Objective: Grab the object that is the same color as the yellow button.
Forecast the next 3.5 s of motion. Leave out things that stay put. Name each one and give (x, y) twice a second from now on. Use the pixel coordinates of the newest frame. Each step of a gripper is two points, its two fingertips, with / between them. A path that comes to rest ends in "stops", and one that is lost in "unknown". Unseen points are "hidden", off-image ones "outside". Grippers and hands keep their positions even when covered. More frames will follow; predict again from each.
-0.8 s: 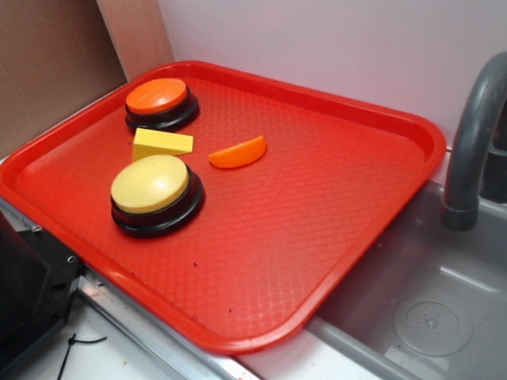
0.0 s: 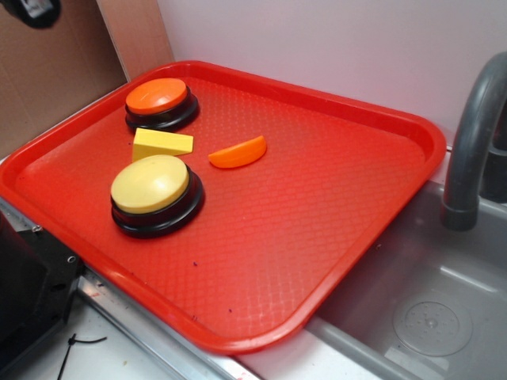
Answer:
yellow wedge block: (160, 145) (160, 145) (160, 145) (160, 145) (161, 144) (163, 141) (166, 139) (149, 131)
orange button with black base: (162, 106) (162, 106) (162, 106) (162, 106) (164, 105) (169, 103) (174, 101) (174, 99)
robot's right gripper: outside/(53, 17) (71, 33)/(95, 60) (93, 82)/(124, 108) (110, 112)/(144, 134) (121, 133)/(154, 153) (140, 142)/(168, 161) (156, 141)/(177, 157) (136, 147)/(164, 158)

